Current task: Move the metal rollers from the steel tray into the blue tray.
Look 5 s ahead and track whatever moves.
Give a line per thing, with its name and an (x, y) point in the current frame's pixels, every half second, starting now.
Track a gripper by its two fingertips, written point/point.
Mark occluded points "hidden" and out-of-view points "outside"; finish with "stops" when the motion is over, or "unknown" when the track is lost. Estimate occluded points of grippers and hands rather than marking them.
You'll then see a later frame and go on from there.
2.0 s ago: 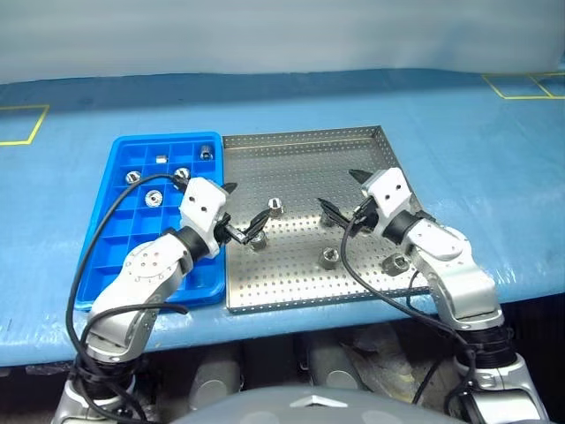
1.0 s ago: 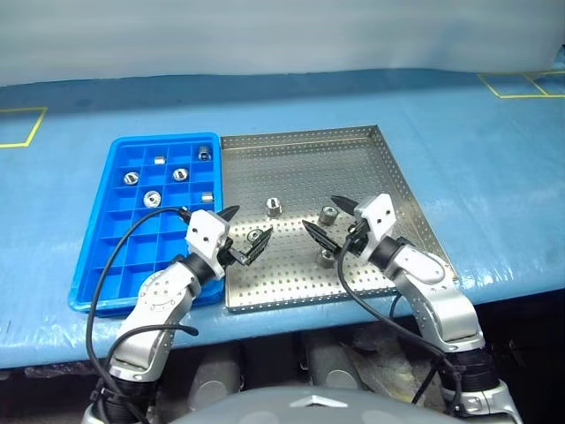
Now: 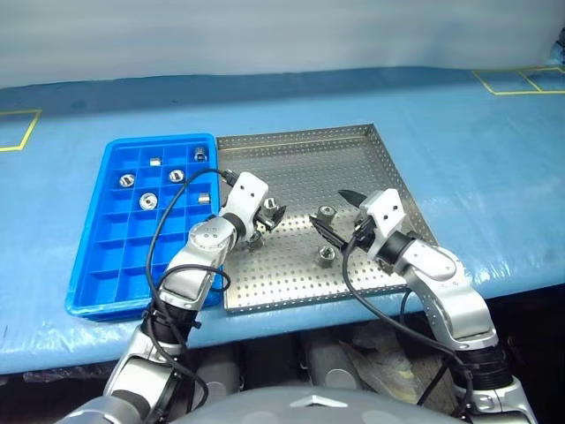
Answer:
metal roller: (270, 207) (269, 207) (239, 200) (188, 188) (110, 218) (124, 219) (126, 219) (116, 227) (111, 231) stops
metal roller: (253, 239) (252, 240) (251, 240) (250, 240) (263, 238) (265, 238) (260, 239) (252, 239) (249, 241) stops
metal roller: (326, 256) (324, 255) (323, 255) (322, 255) (335, 257) (337, 257) (333, 257) (324, 255) (321, 255) stops
metal roller: (325, 215) (323, 214) (323, 214) (322, 214) (335, 217) (337, 218) (332, 217) (324, 215) (320, 214) stops
metal roller: (148, 201) (146, 202) hidden hidden (161, 195) (163, 194) (157, 197) (146, 202) (141, 204) stops
left gripper: (263, 196)/(286, 206) (262, 204)/(285, 213) (232, 199)/(251, 206) (180, 187)/(199, 193) (102, 216)/(124, 218) (115, 214)/(138, 216) (154, 212)/(181, 216) (238, 218)/(268, 231) (238, 228)/(262, 240) (242, 235)/(266, 246) (245, 237)/(268, 247)
right gripper: (309, 216)/(338, 191) (310, 213)/(340, 189) (308, 213)/(338, 187) (304, 212)/(334, 187) (293, 214)/(321, 187) (289, 214)/(316, 186) (295, 213)/(324, 186) (309, 209)/(341, 184) stops

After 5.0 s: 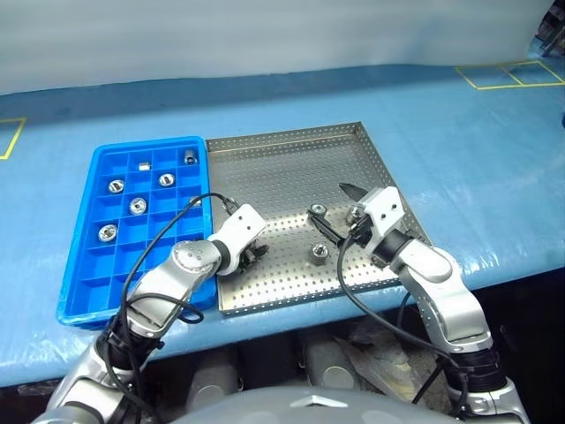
metal roller: (108, 233) (109, 232) (111, 231) (110, 231) (126, 221) (129, 219) (127, 220) (115, 227) (91, 246) (67, 264) (67, 264)
metal roller: (248, 244) (244, 228) (219, 184) (169, 183) (115, 262) (105, 273) (110, 276) (102, 287) (83, 307) (64, 329) (64, 329)
metal roller: (319, 254) (320, 254) (322, 254) (321, 255) (334, 257) (335, 258) (335, 257) (326, 256) (308, 252) (291, 248) (288, 246)
metal roller: (317, 213) (319, 213) (321, 214) (321, 214) (333, 216) (334, 217) (333, 216) (324, 214) (306, 212) (287, 209) (287, 208)
metal roller: (355, 216) (357, 216) (358, 216) hidden hidden hidden hidden (362, 218) (342, 213) (323, 207) (323, 207)
metal roller: (382, 257) (383, 258) (385, 259) (385, 259) hidden hidden hidden (388, 260) (372, 251) (355, 240) (355, 240)
metal roller: (138, 206) (139, 204) (140, 201) hidden (156, 194) (159, 193) (157, 193) (145, 199) (121, 213) (96, 227) (97, 227)
left gripper: (245, 237)/(268, 247) (240, 218)/(266, 225) (224, 174)/(241, 180) (162, 178)/(177, 179) (109, 246)/(133, 246) (98, 258)/(121, 257) (95, 238)/(132, 238) (240, 214)/(262, 225) (291, 222)/(306, 239) (303, 230)/(316, 248) (287, 235)/(304, 252)
right gripper: (307, 209)/(339, 184) (307, 208)/(339, 183) (305, 208)/(337, 183) (302, 210)/(332, 183) (291, 212)/(320, 184) (288, 212)/(316, 184) (290, 211)/(317, 184) (326, 204)/(360, 178) (347, 214)/(382, 188) (343, 242)/(373, 210) (337, 236)/(367, 204)

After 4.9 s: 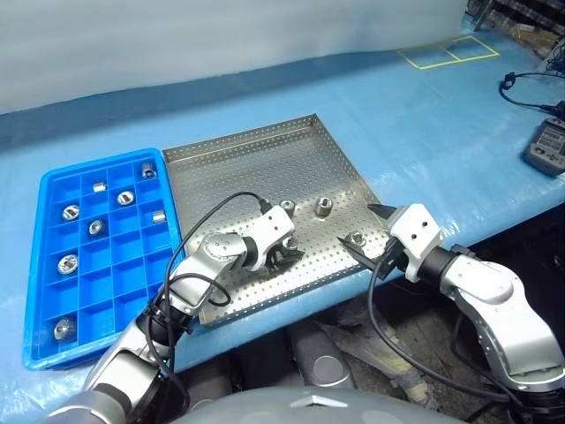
metal roller: (67, 264) (69, 262) (95, 245) (121, 227) (141, 213) hidden hidden hidden (134, 216) stops
metal roller: (64, 329) (65, 328) hidden hidden hidden hidden hidden hidden (117, 270) stops
metal roller: (289, 246) (285, 246) (230, 244) (174, 242) (133, 239) hidden hidden hidden hidden hidden hidden
metal roller: (287, 208) (288, 208) hidden hidden hidden hidden hidden (342, 219) (341, 219) (342, 218) (295, 196)
metal roller: (323, 207) (325, 207) (346, 215) (368, 223) (385, 230) hidden hidden hidden hidden hidden hidden
metal roller: (355, 240) (357, 240) hidden hidden hidden hidden (404, 275) (404, 275) (404, 274) (403, 274) hidden
metal roller: (96, 227) (98, 226) (124, 213) (150, 199) (171, 188) (169, 189) (166, 190) stops
left gripper: (288, 235)/(305, 253) (284, 235)/(301, 250) (226, 234)/(246, 244) (168, 234)/(191, 239) (124, 232)/(150, 234) (137, 221)/(167, 226) (150, 211)/(185, 218) (189, 208)/(221, 224) (205, 212)/(234, 232) (207, 214)/(236, 235) (203, 227)/(232, 247)
right gripper: (337, 237)/(367, 205) (335, 234)/(365, 202) (316, 238)/(340, 204) (296, 242)/(315, 207) (282, 245)/(298, 208) (286, 235)/(305, 201) (290, 225)/(313, 193) (308, 220)/(335, 196) (322, 223)/(348, 205) (331, 224)/(350, 209) (284, 205)/(300, 186)

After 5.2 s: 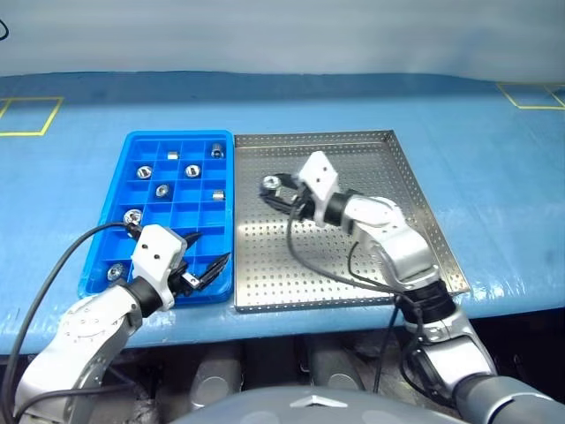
metal roller: (132, 217) (136, 215) (143, 210) (144, 209) (145, 209) (147, 208) (124, 220) (122, 222) (122, 221) (119, 223) (131, 216)
metal roller: (116, 272) (118, 269) hidden hidden hidden hidden (109, 276) (106, 278) (106, 278) (104, 279) hidden
metal roller: hidden hidden (160, 241) (161, 240) (163, 239) (164, 238) (145, 250) (143, 252) (144, 251) hidden hidden
metal roller: (271, 185) (211, 188) (196, 197) (197, 198) (191, 213) (205, 208) hidden hidden hidden (176, 216) (186, 211)
metal roller: hidden (383, 230) (389, 233) (390, 234) (392, 235) (394, 235) (373, 223) (371, 223) (365, 216) (325, 184) (274, 194)
metal roller: hidden (410, 275) (413, 280) (414, 281) (416, 282) (418, 283) (399, 268) (398, 267) (397, 266) (394, 264) hidden
metal roller: (162, 191) (166, 189) (173, 186) (175, 185) (176, 185) (177, 184) (154, 193) (152, 194) (152, 194) (149, 194) (161, 189)
left gripper: (201, 233)/(230, 253) (196, 241)/(226, 259) (189, 243)/(220, 260) (187, 242)/(219, 259) (187, 240)/(219, 257) (199, 229)/(230, 246) (228, 215)/(255, 235) (230, 214)/(257, 236) (223, 216)/(250, 237) (198, 221)/(227, 238) (175, 225)/(205, 243)
right gripper: (260, 195)/(275, 175) (203, 199)/(216, 178) (190, 208)/(202, 186) (191, 207)/(204, 185) (197, 208)/(210, 179) (251, 192)/(269, 164) (354, 210)/(381, 193) (358, 220)/(380, 208) (351, 220)/(370, 206) (312, 189)/(329, 174) (260, 202)/(277, 184)

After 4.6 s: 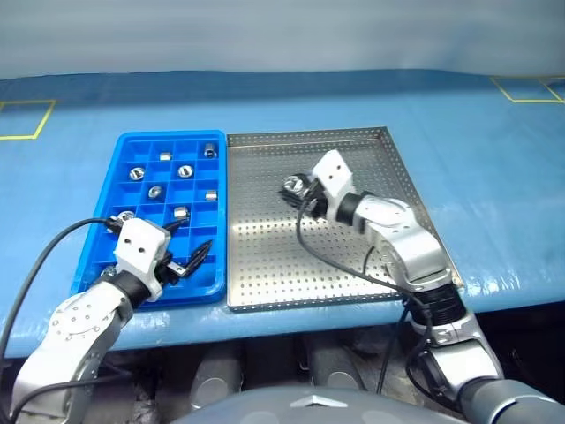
metal roller: (125, 219) (133, 215) (140, 211) (146, 208) (141, 210) (135, 213) (127, 218) (116, 224) (117, 224) (118, 224) (122, 222)
metal roller: (109, 275) hidden hidden hidden hidden hidden (110, 274) (101, 282) (101, 282) (102, 281) (106, 278)
metal roller: hidden hidden hidden (162, 238) (158, 241) (154, 244) (147, 248) (138, 254) (138, 254) (139, 253) (143, 251)
metal roller: (181, 213) (188, 211) (194, 209) (200, 208) (195, 209) (191, 210) (183, 213) (172, 217) (173, 217) (173, 217) hidden
metal roller: (294, 185) (269, 197) (244, 208) (226, 220) (222, 228) (218, 237) (215, 242) hidden hidden hidden hidden
metal roller: hidden hidden hidden (413, 279) (410, 277) (406, 274) (400, 271) (392, 267) (394, 268) (395, 270) (402, 271)
metal roller: (155, 192) (163, 189) (170, 186) (176, 184) (171, 186) (165, 188) (157, 191) (146, 196) (147, 196) (148, 196) (152, 194)
left gripper: (185, 220)/(213, 239) (172, 226)/(203, 244) (158, 231)/(193, 248) (148, 235)/(185, 251) (173, 226)/(207, 243) (198, 217)/(230, 235) (220, 210)/(249, 230) (236, 208)/(261, 230) (233, 209)/(259, 231) (231, 211)/(257, 232) (229, 211)/(255, 232)
right gripper: (280, 192)/(298, 175) (256, 205)/(272, 186) (231, 218)/(245, 197) (215, 231)/(227, 208) (264, 226)/(278, 204) (313, 221)/(329, 199) (357, 231)/(374, 209) (385, 259)/(402, 239) (385, 264)/(402, 245) (385, 268)/(403, 249) (388, 270)/(404, 253)

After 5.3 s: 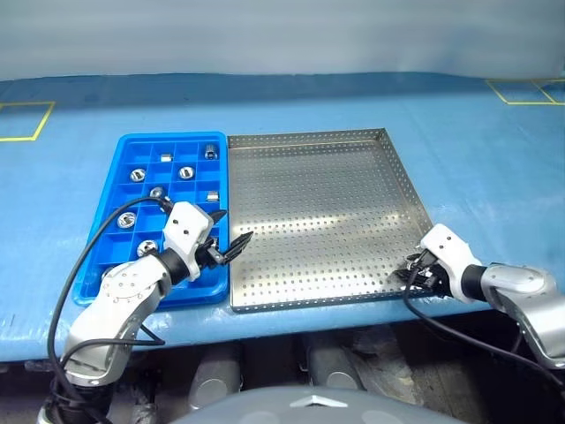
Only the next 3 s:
metal roller: (126, 220) (118, 224) (137, 214) (149, 207) (151, 205) (148, 207) hidden
metal roller: (109, 276) hidden (124, 264) (130, 259) (132, 255) hidden hidden
metal roller: (147, 249) hidden (161, 241) (167, 237) (168, 235) (165, 237) hidden
metal roller: (411, 271) (371, 228) (263, 218) (201, 239) (178, 259) (184, 262) (185, 267)
metal roller: (157, 193) (148, 196) (168, 189) (180, 183) (182, 181) (178, 183) (169, 187)
left gripper: (227, 210)/(253, 231) (206, 204)/(234, 226) (114, 231)/(152, 248) (108, 263)/(149, 278) (129, 266)/(169, 279) (161, 230)/(197, 246) (205, 193)/(237, 213)
right gripper: (394, 272)/(407, 257) (353, 230)/(364, 214) (247, 223)/(254, 202) (188, 248)/(191, 224) (173, 260)/(178, 236) (237, 211)/(252, 187) (320, 188)/(343, 166)

